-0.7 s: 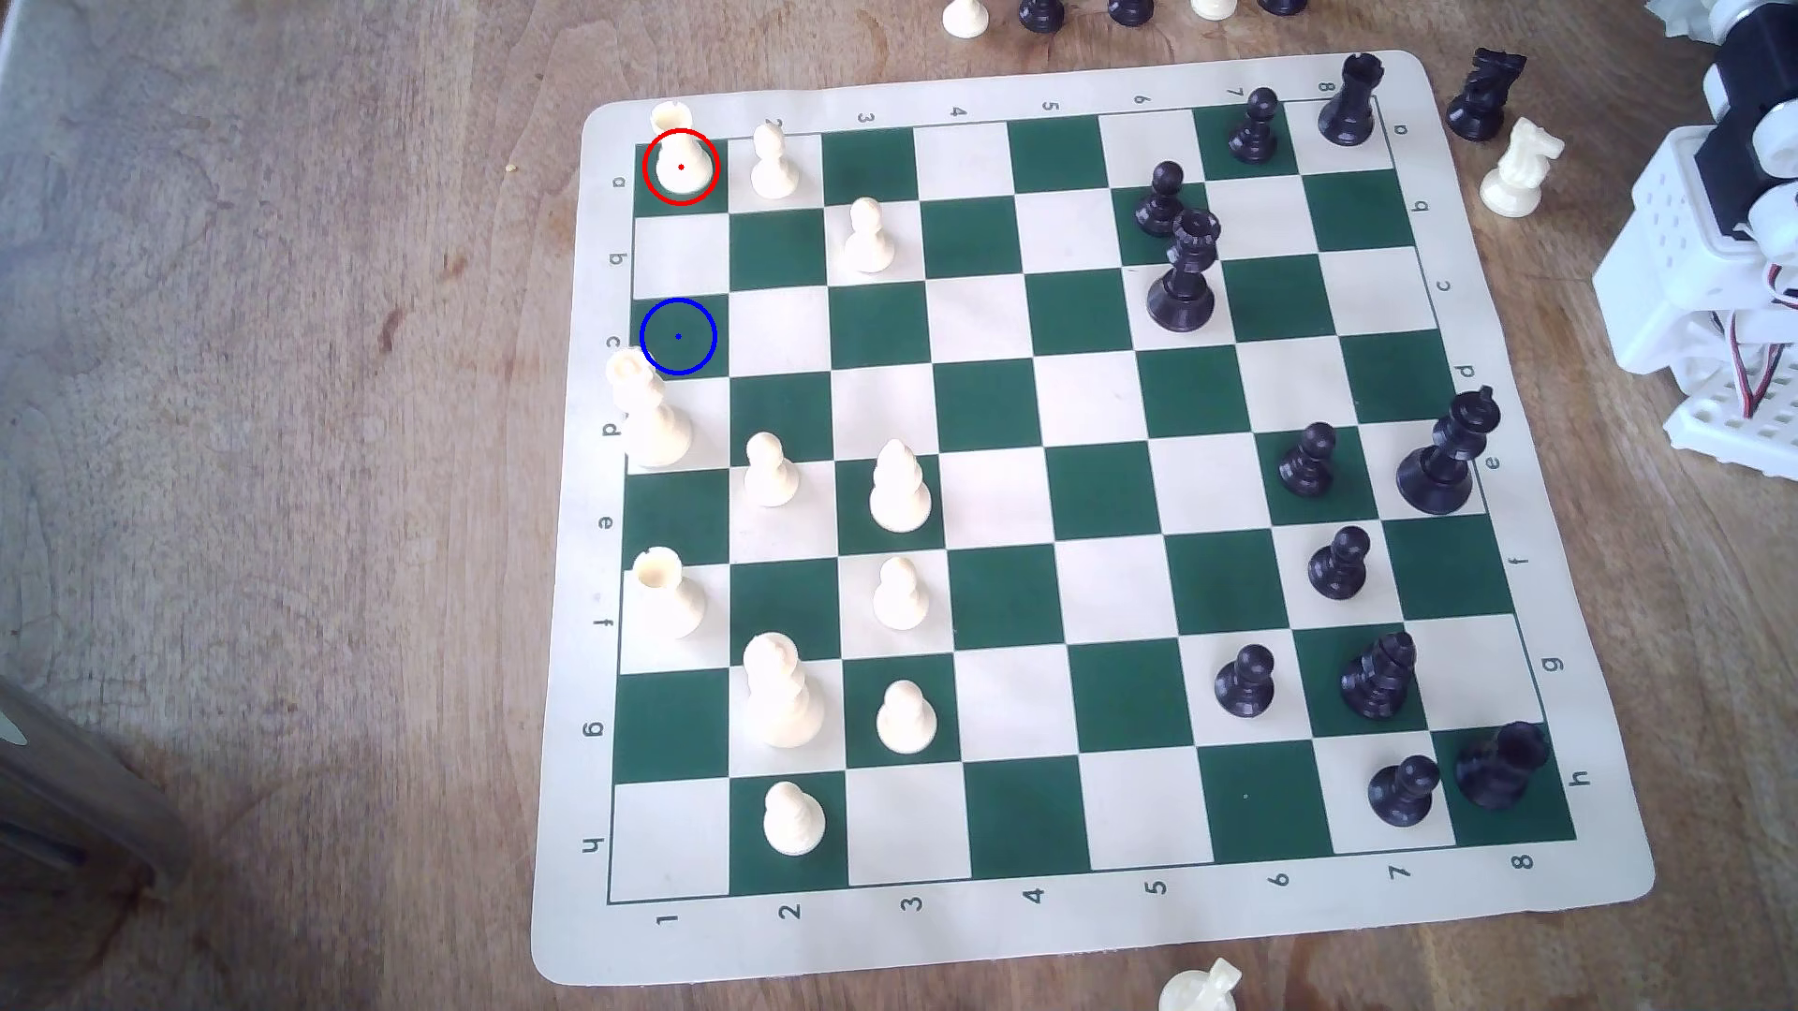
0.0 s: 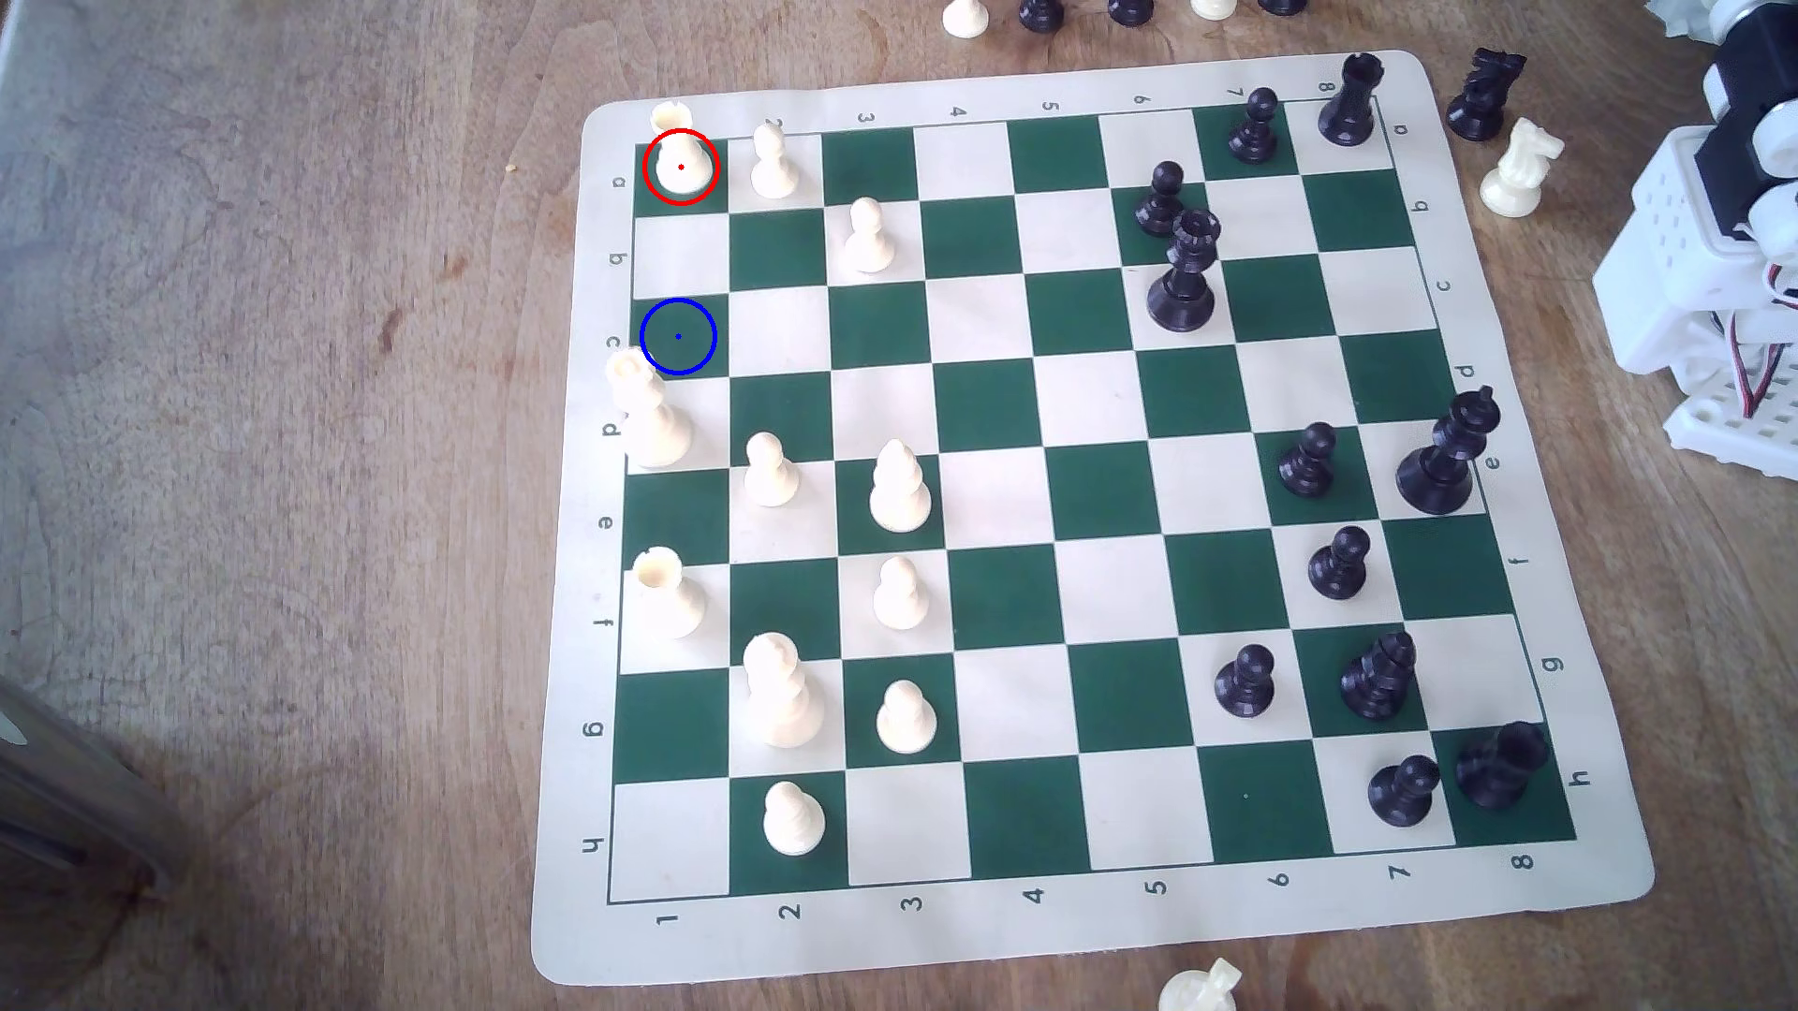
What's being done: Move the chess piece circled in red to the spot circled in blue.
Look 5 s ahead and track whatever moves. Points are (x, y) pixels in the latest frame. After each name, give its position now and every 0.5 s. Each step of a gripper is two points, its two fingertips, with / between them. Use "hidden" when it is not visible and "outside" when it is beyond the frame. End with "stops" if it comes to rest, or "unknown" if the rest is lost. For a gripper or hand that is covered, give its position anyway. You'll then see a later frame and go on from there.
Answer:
gripper: outside outside outside outside (723, 65)/(730, 44) (678, 112)/(688, 86) (646, 118)/(663, 80) (648, 111)/(664, 72) (668, 152)/(684, 113) (670, 138)/(678, 120) (650, 118)/(656, 105)

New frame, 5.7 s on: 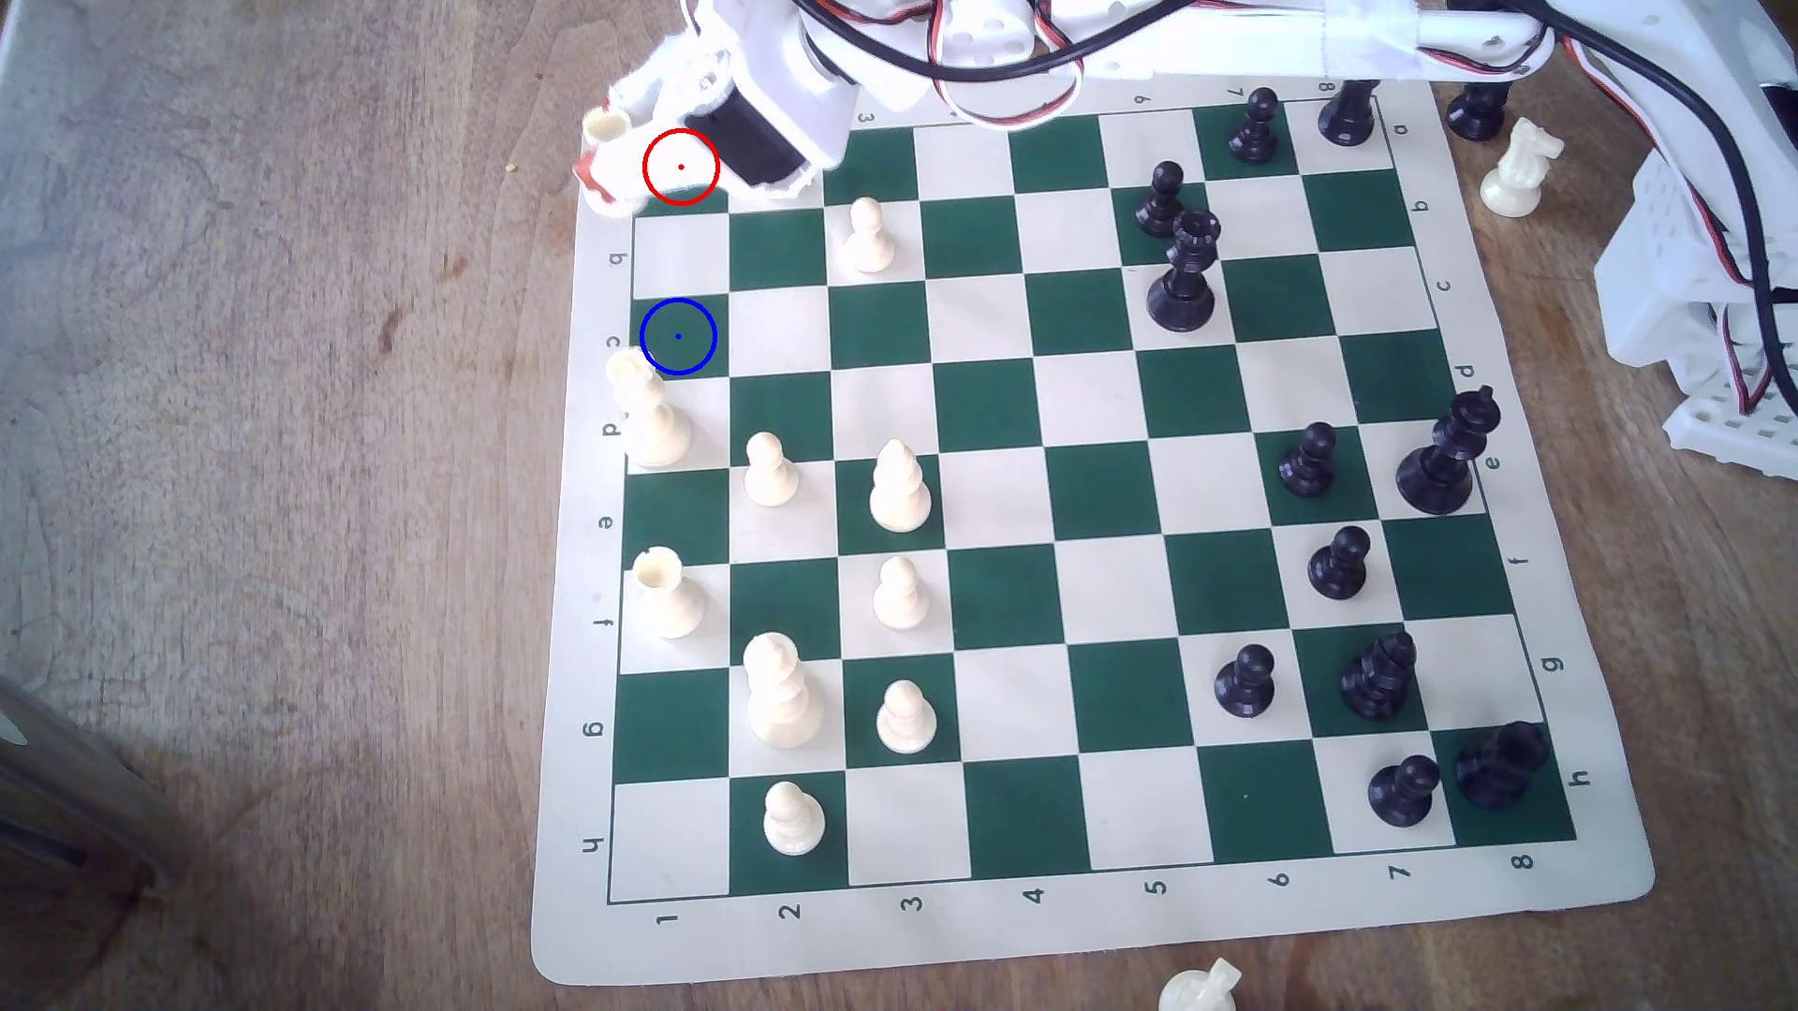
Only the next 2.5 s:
white rook: (612, 163) (642, 232) (671, 300) (673, 316) stops
gripper: (584, 180)/(588, 164) (610, 266)/(614, 250) (644, 317)/(647, 302) (666, 348)/(668, 333) (650, 341)/(653, 326) (655, 336)/(663, 290)

